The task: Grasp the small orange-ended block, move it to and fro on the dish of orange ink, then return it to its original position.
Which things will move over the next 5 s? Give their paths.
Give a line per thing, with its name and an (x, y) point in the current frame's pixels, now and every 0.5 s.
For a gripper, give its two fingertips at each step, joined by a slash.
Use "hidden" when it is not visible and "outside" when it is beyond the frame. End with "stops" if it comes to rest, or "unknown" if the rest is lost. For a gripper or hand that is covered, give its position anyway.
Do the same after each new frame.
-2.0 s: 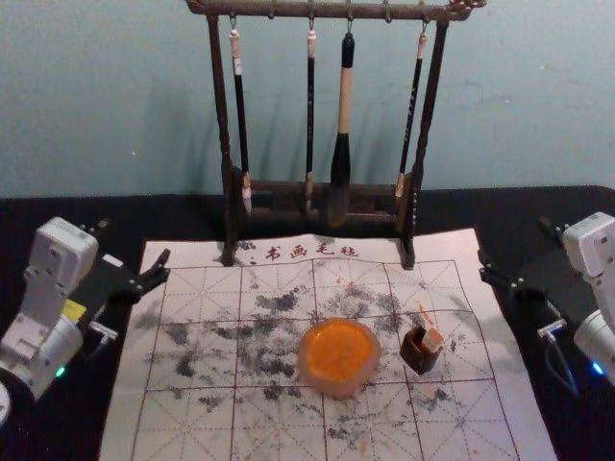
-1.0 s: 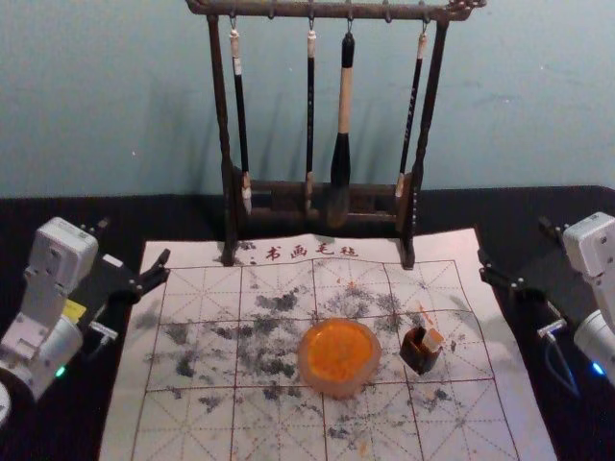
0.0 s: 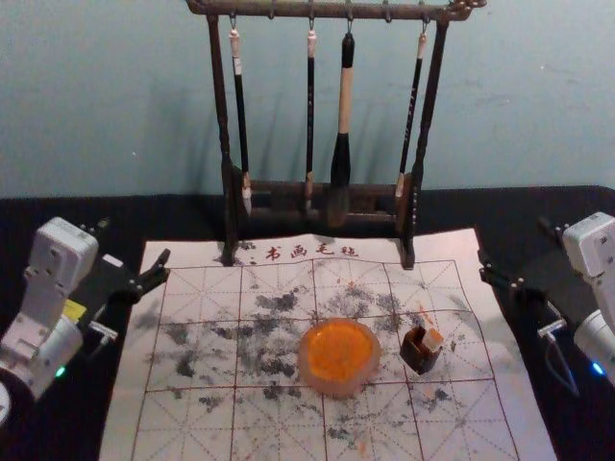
robot's right gripper: (484, 250)/(540, 220) (483, 250)/(539, 220) (451, 271)/(502, 234) (429, 312)/(474, 269) (418, 344)/(460, 301) (412, 355)/(452, 312) (408, 356)/(447, 314) (408, 356)/(447, 314) (413, 348)/(439, 319) (425, 339)/(433, 330) (428, 337)/(432, 333)

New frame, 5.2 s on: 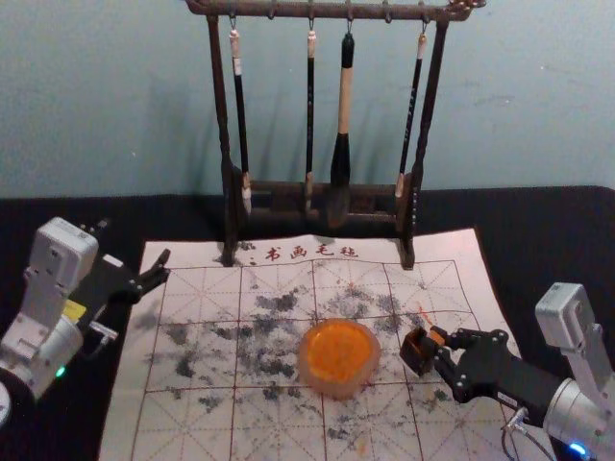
small orange-ended block: (430, 346) (428, 347) (429, 342) (417, 336) (395, 334) (370, 333) (345, 339) (333, 342) (338, 338) (349, 330) (344, 332)
robot's right gripper: (428, 337)/(432, 333) (426, 339)/(430, 335) (428, 334)/(432, 329) (435, 309)/(440, 304) (415, 296)/(419, 291) (366, 323)/(370, 317) (338, 327)/(341, 321) (327, 334)/(330, 328) (329, 325)/(332, 319) (345, 315)/(348, 310) (348, 331)/(351, 325)

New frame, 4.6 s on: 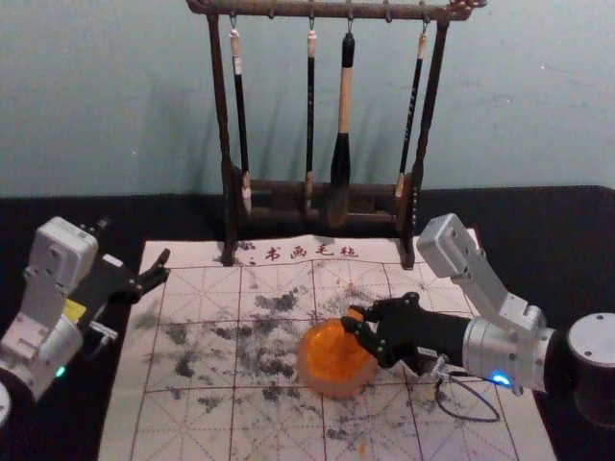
small orange-ended block: (352, 328) (342, 333) (332, 338) (329, 335) (345, 320) (351, 329) (335, 338) (324, 341) (333, 325) (341, 325) (346, 330)
round dish of orange ink: (339, 357) (339, 357) (339, 357) (339, 357) (339, 357) (338, 357) (338, 357) (339, 355) (346, 341) stops
robot's right gripper: (347, 317)/(350, 312) (345, 334)/(349, 329) (326, 338)/(329, 332) (323, 324)/(327, 319) (340, 309)/(344, 304) (346, 319)/(350, 314) (331, 335)/(334, 329) (317, 332)/(320, 326) (329, 313)/(332, 308) (337, 313)/(340, 308) (343, 319)/(346, 313)

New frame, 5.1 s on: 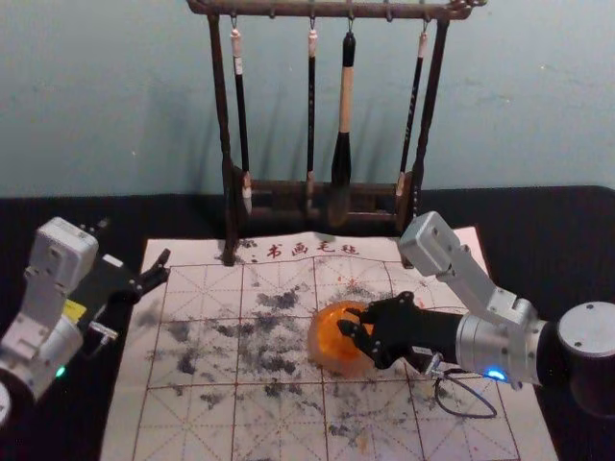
small orange-ended block: (347, 331) (337, 341) (327, 345) (335, 328) (359, 320) (387, 313) (415, 315) (430, 326) (430, 330) (425, 331) (423, 334)
round dish of orange ink: (349, 339) (344, 347) (337, 353) stops
robot's right gripper: (343, 321)/(346, 315) (332, 333)/(335, 328) (318, 336)/(321, 330) (329, 315)/(333, 310) (342, 317)/(346, 312) (370, 300)/(374, 295) (415, 301)/(419, 296) (428, 315)/(432, 310) (427, 318)/(432, 313) (419, 316)/(424, 312) (419, 321)/(423, 317)

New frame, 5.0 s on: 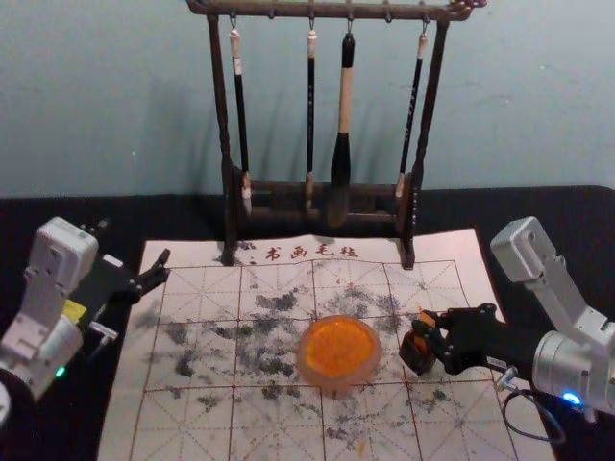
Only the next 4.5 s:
robot's right gripper: (419, 321)/(423, 317) (418, 322)/(422, 318) (419, 322)/(423, 318) (410, 327)/(426, 311) (400, 337)/(435, 301) (403, 317)/(445, 277) (473, 270)/(534, 245) (508, 306)/(570, 291) stops

